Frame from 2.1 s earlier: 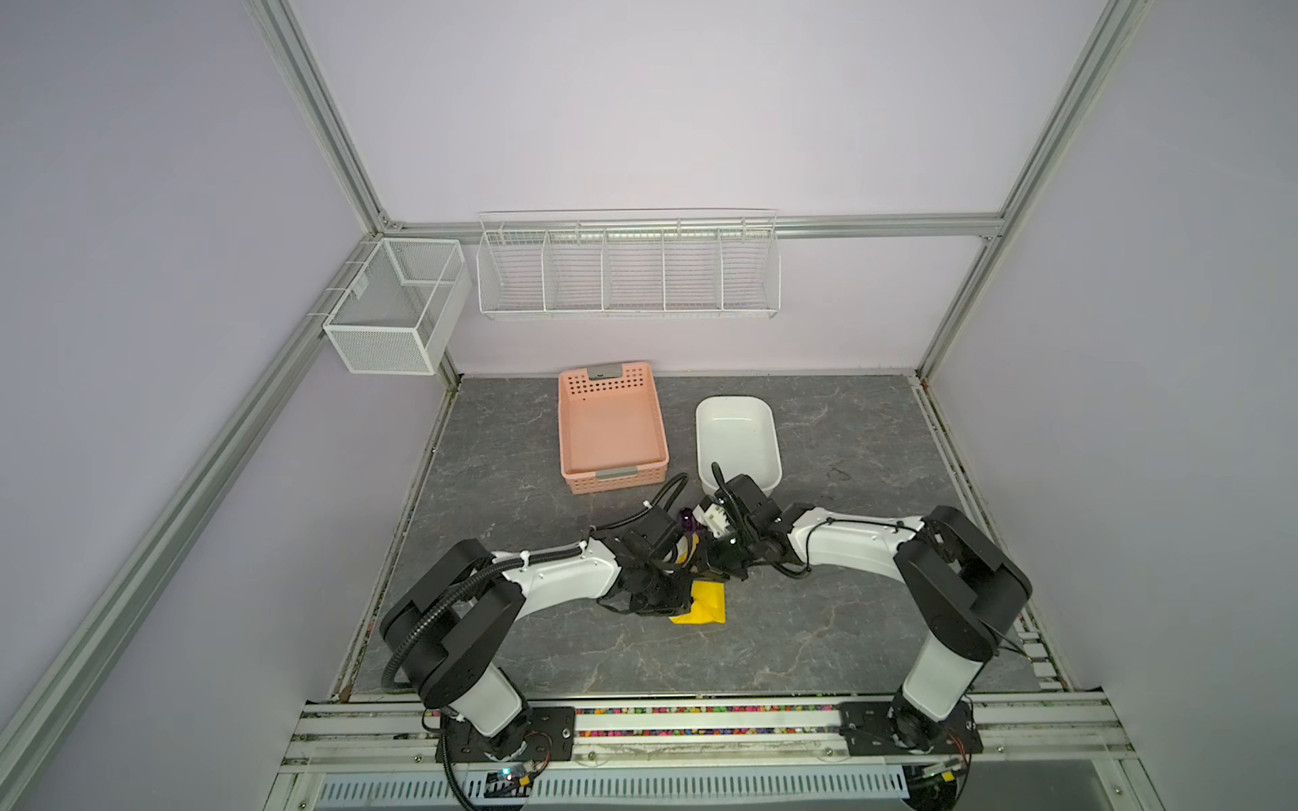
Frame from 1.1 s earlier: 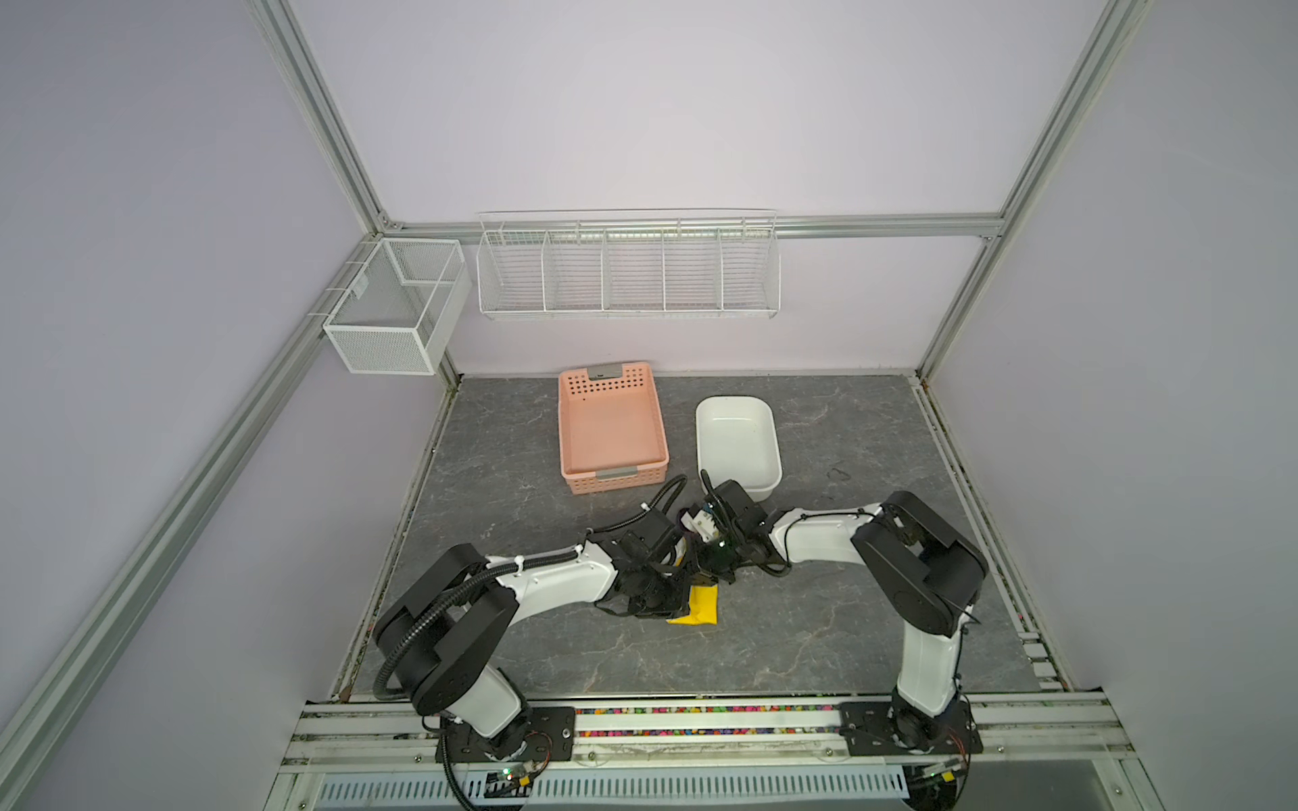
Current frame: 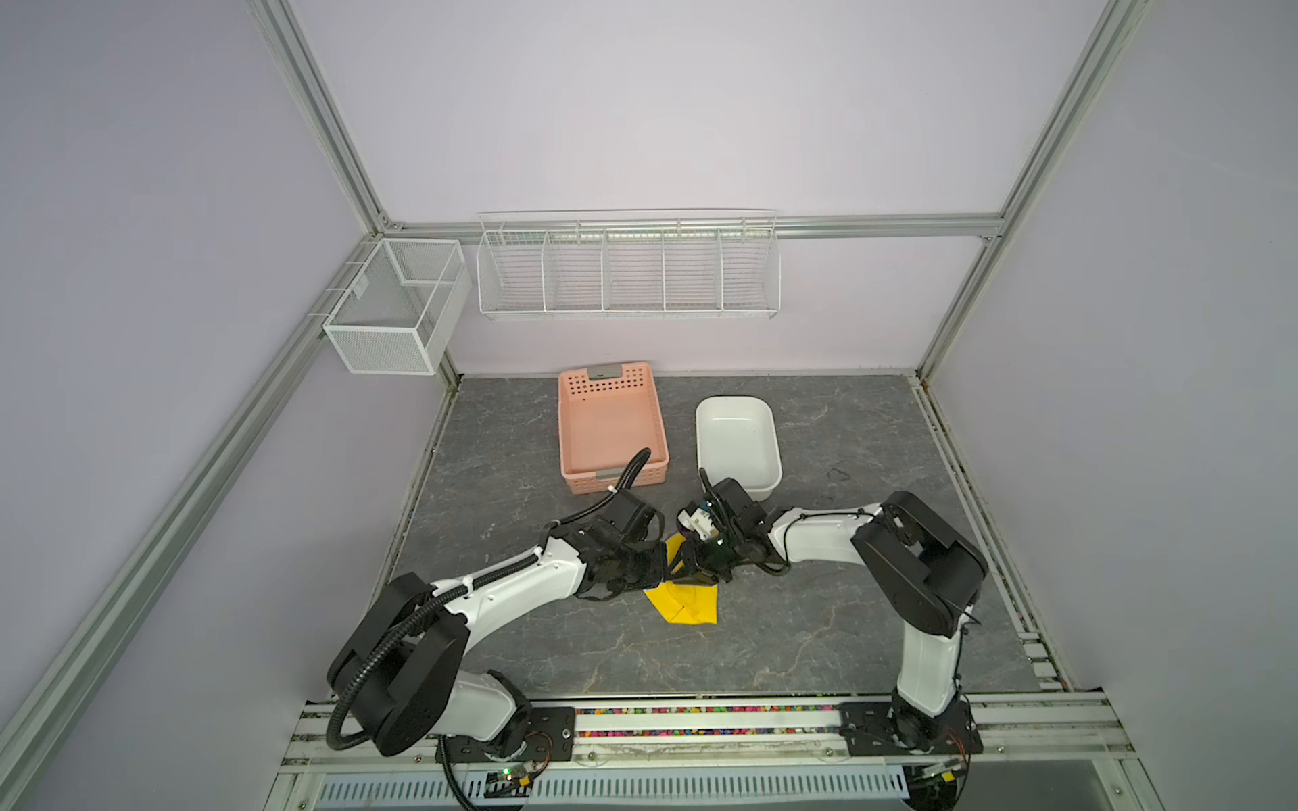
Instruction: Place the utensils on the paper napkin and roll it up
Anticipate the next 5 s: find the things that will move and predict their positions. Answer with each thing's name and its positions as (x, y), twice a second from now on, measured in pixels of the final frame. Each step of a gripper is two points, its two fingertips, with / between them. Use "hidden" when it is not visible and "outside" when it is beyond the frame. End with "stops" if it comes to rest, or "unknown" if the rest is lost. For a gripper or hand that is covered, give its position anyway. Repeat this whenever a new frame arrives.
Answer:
robot's right gripper: (665, 577)/(673, 581) (669, 579)/(673, 581) (670, 581)/(672, 581) (671, 582)/(672, 582) (673, 574)/(678, 576) (679, 586)/(680, 586) (678, 588)/(680, 589) (678, 588)/(679, 589) (690, 565)/(692, 565) (708, 586)/(709, 587) (700, 589)/(701, 589)

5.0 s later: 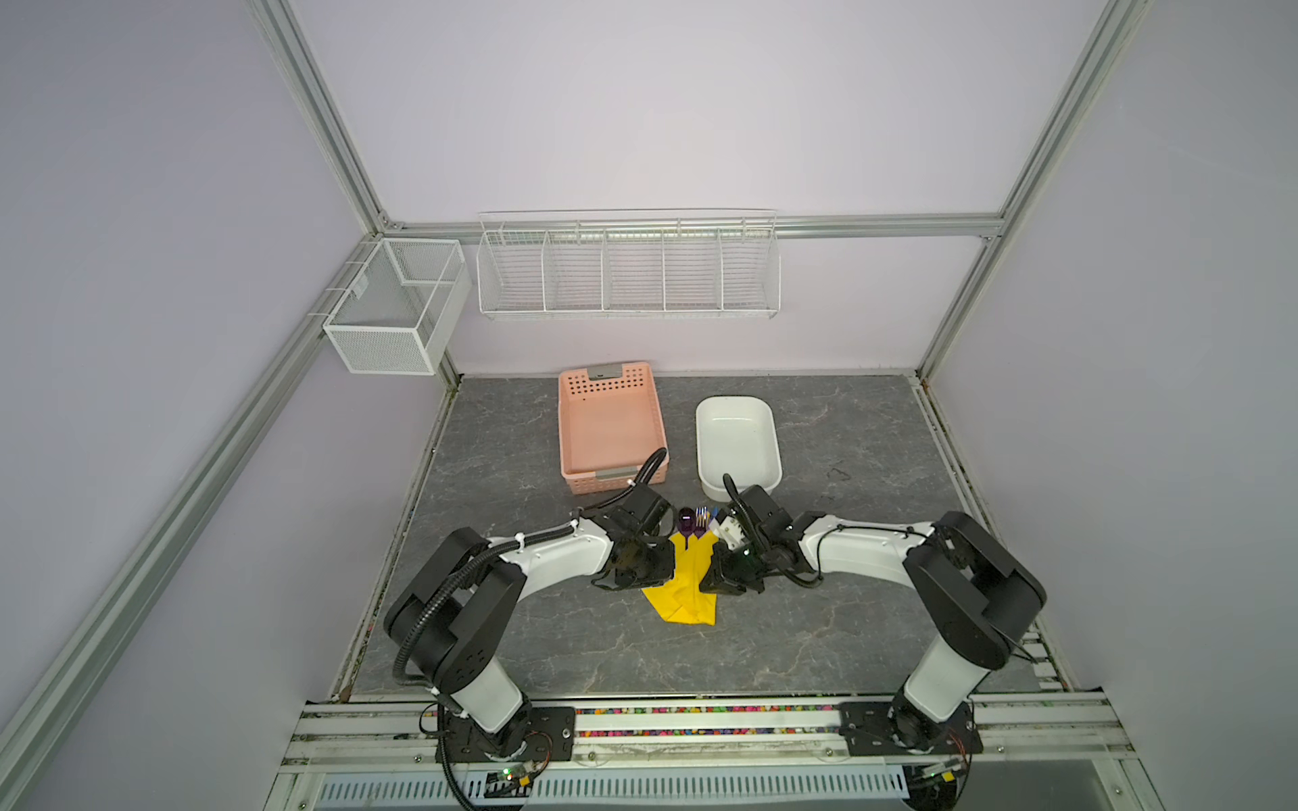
robot's right gripper: (700, 589)/(701, 589) (698, 594)/(699, 594) (697, 592)/(698, 593) (686, 552)/(690, 552) (674, 553)/(681, 554) (672, 552)/(680, 553) (675, 552)/(685, 553) (671, 534)/(682, 535) (667, 540)/(680, 541) (674, 542)/(689, 542) (676, 530)/(687, 531)

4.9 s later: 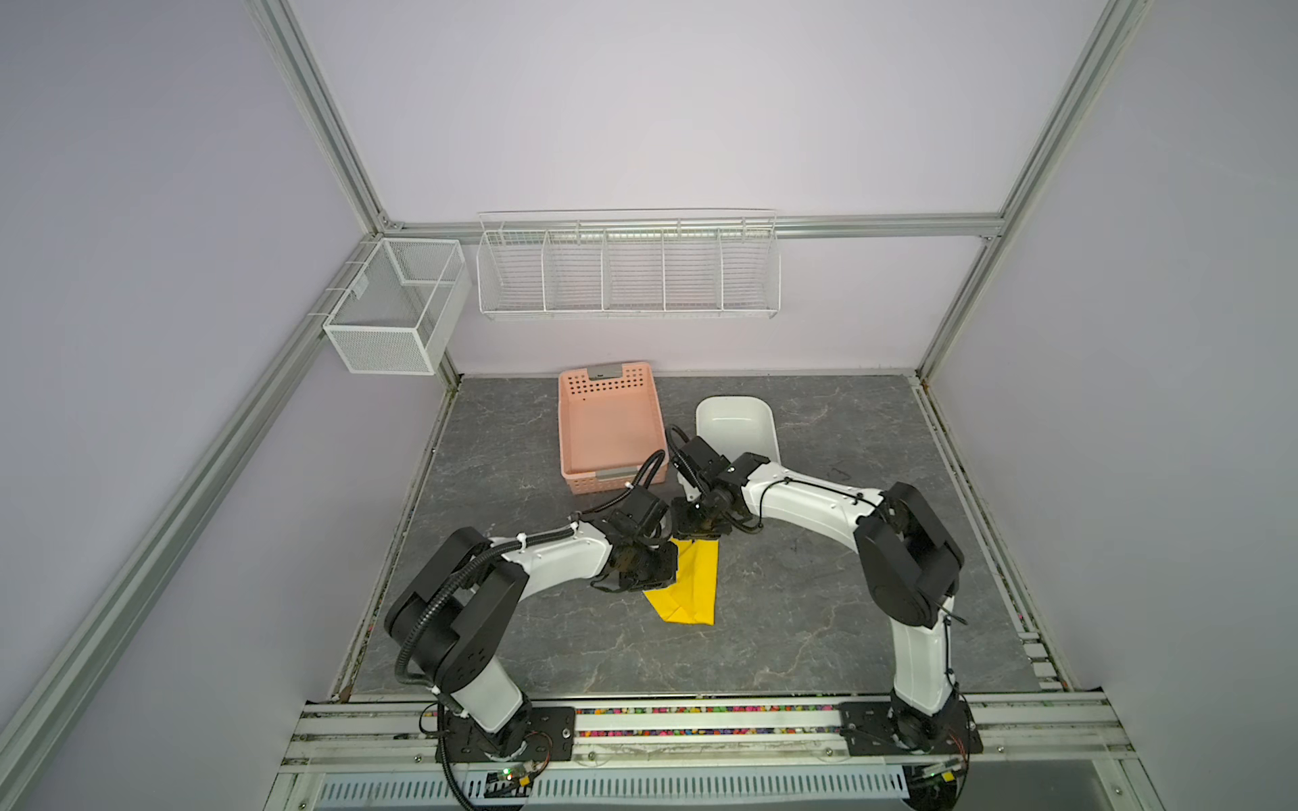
robot's left gripper: (672, 581)/(673, 580) (672, 580)/(673, 580) (672, 581)/(673, 580) (671, 581)/(673, 581) (670, 582)/(671, 582) (670, 582)/(671, 582) (664, 581)/(666, 581) (634, 560)/(643, 557) (623, 573)/(637, 566) (626, 571)/(639, 564) (632, 566)/(639, 562)
robot's right gripper: (674, 534)/(688, 534) (687, 559)/(690, 560) (686, 569)/(689, 569) stops

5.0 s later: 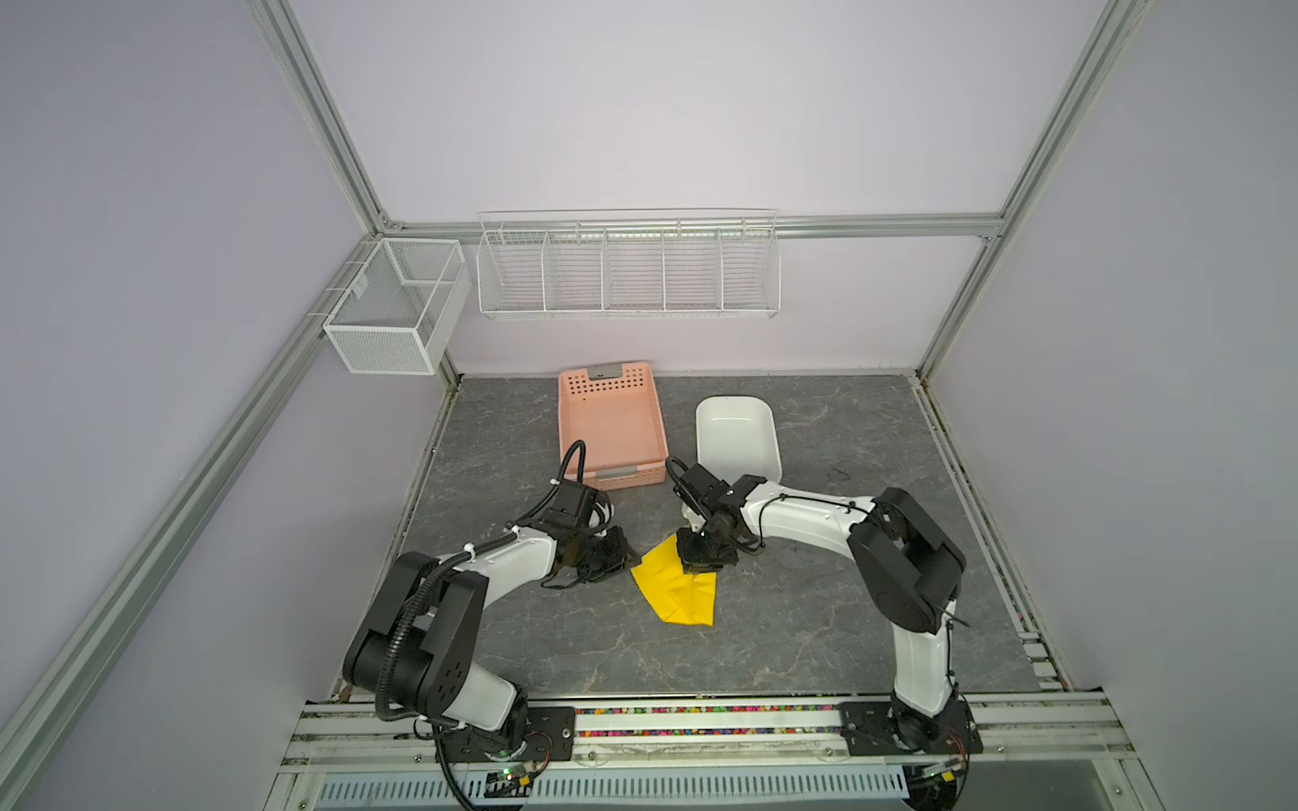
robot's left gripper: (631, 566)/(639, 562) (635, 563)/(636, 562) (654, 560)/(655, 560) (676, 578)/(677, 577) (676, 582)/(677, 581) (675, 581)/(676, 581) (675, 578)/(676, 577) (682, 568)/(683, 567) (682, 567)/(684, 566) (685, 563)/(686, 563) (702, 565)/(703, 564)
robot's right gripper: (685, 571)/(691, 571) (685, 571)/(691, 571) (682, 572)/(686, 572) (678, 572)/(682, 572) (680, 573)/(685, 573) (676, 593)/(678, 593) (678, 603)/(679, 603) (681, 603)/(682, 603) (693, 613)/(694, 613) stops

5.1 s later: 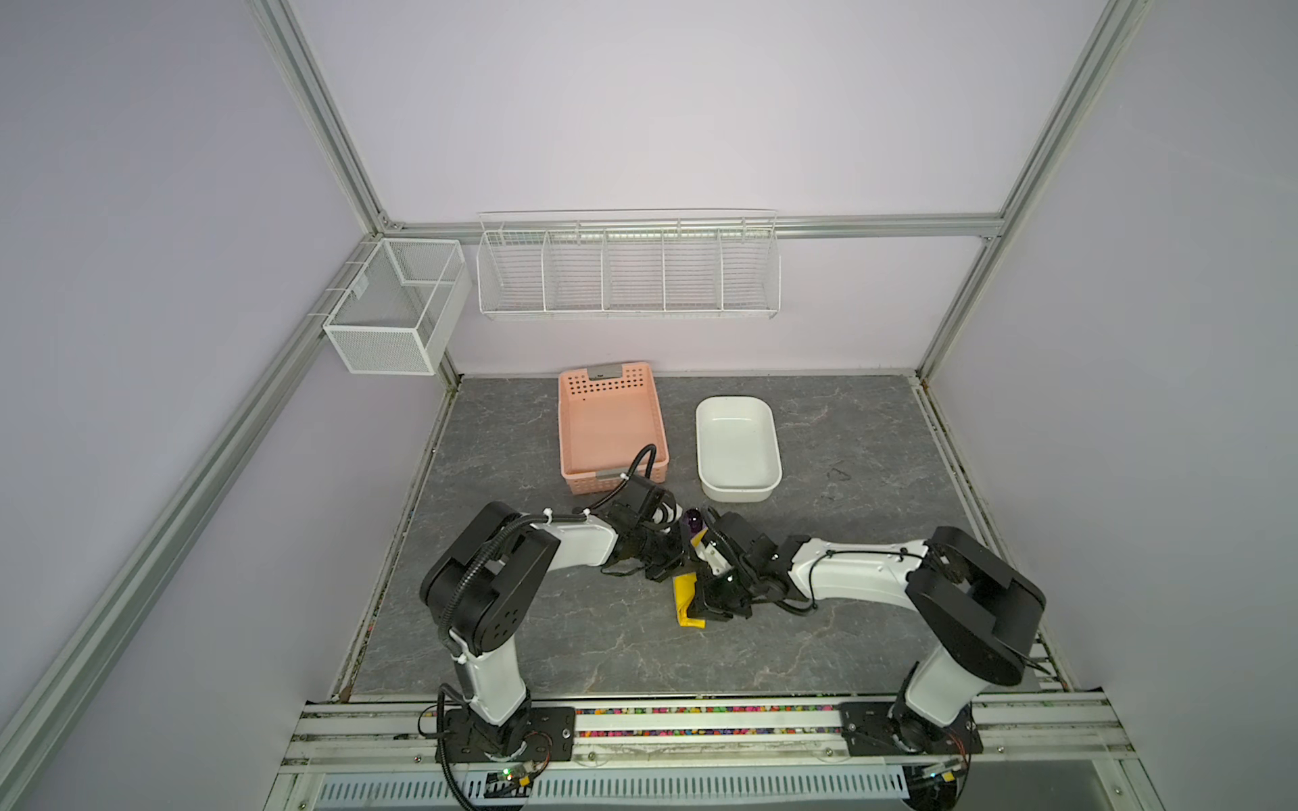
robot's left gripper: (705, 566)/(706, 566) (709, 565)/(710, 564) (713, 568)/(714, 567) (724, 570)/(725, 570) (725, 575)/(726, 574) (733, 568)/(734, 568) (735, 566)/(736, 565) (736, 566)/(737, 566) (736, 567)/(737, 566) (732, 558)/(735, 557) (726, 534)/(727, 533)
robot's right gripper: (688, 614)/(689, 614) (695, 616)/(696, 617) (685, 614)/(685, 615) (694, 614)/(695, 614) (728, 600)/(730, 602) (734, 592)/(741, 597) (724, 581)/(733, 588) (724, 585)/(731, 590) (724, 581)/(728, 584) (729, 589)/(730, 589) (732, 595)/(733, 595)

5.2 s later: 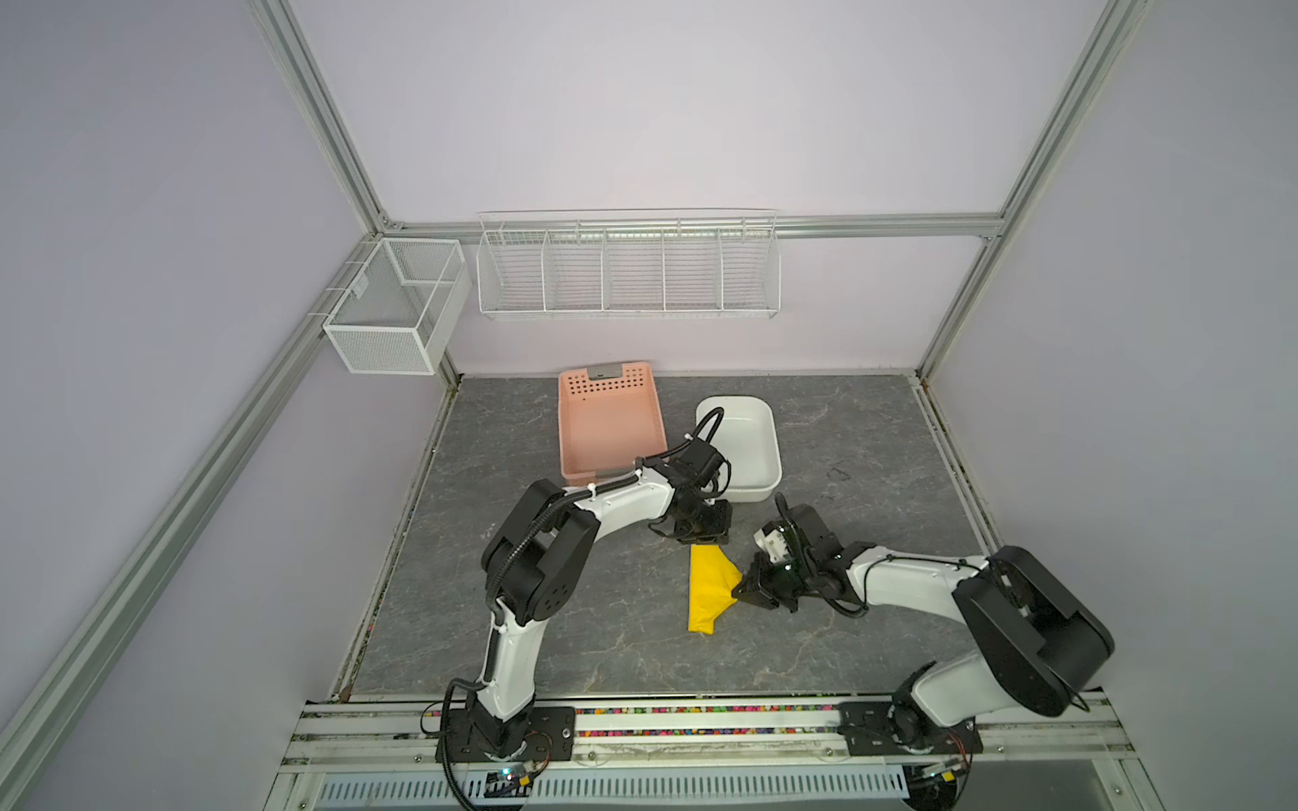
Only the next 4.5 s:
robot's left gripper: (727, 542)/(728, 542) (720, 540)/(722, 540) (707, 549)/(709, 549) (712, 550)/(713, 550) (712, 555)/(714, 555) (710, 556)/(711, 556) (724, 551)/(726, 552) (724, 583)/(726, 583) stops

